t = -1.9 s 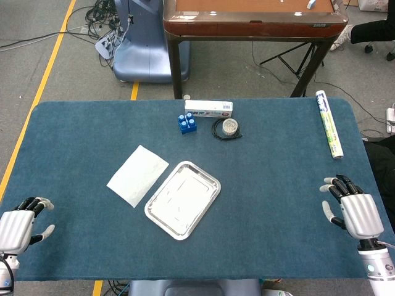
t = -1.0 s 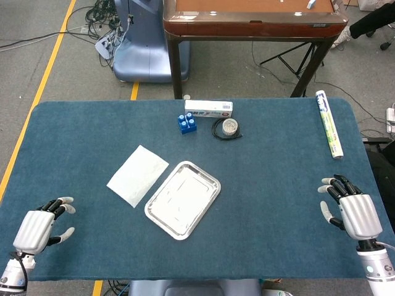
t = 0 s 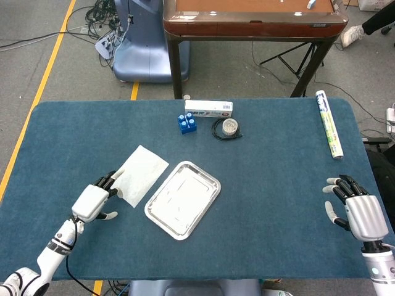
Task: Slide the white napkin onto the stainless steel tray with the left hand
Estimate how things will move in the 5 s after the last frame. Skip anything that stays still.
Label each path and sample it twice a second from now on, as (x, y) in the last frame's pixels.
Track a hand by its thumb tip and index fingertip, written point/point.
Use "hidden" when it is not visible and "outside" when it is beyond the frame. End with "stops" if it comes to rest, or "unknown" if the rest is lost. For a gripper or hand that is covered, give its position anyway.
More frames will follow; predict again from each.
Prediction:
left robot hand: (117, 213)/(122, 196) (112, 205)/(114, 192) (110, 201)/(114, 190) (110, 199)/(114, 188) (112, 201)/(117, 189) (116, 201)/(121, 188) (119, 200)/(123, 187) (122, 199)/(125, 188) (123, 197)/(125, 189) (123, 195)/(125, 190) (123, 192)/(125, 190)

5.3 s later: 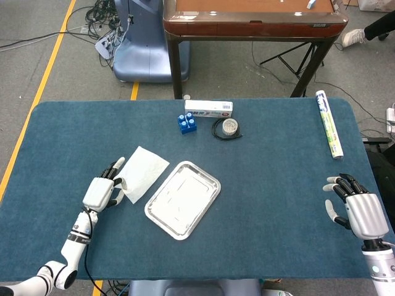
white napkin: (139, 175) (148, 178) (159, 191) (165, 201) (169, 208) (173, 208) (175, 206) stops
left robot hand: (123, 191)/(125, 189) (130, 191)/(132, 188) (137, 200)/(140, 198) (142, 210)/(146, 208) (145, 216)/(149, 213) (149, 221)/(153, 219) (152, 223)/(159, 210) (154, 225)/(162, 205) (152, 224)/(162, 206) (149, 221)/(159, 212) (150, 223)/(162, 217)

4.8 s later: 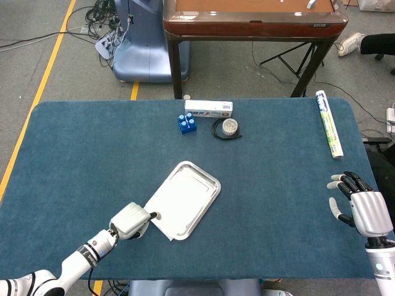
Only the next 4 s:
white napkin: (177, 206) (177, 206) (178, 206) (179, 204) (181, 202) (183, 200) stops
left robot hand: (149, 222)/(160, 218) (152, 224)/(165, 217) (153, 225)/(165, 218) (157, 224)/(168, 217) (158, 224)/(170, 216) (160, 223)/(173, 214) (162, 222)/(175, 213) (157, 217)/(171, 205) (117, 209)/(129, 181)
right robot hand: (331, 198)/(327, 186) (332, 197)/(329, 185) (334, 197)/(330, 185) (336, 196)/(332, 184) stops

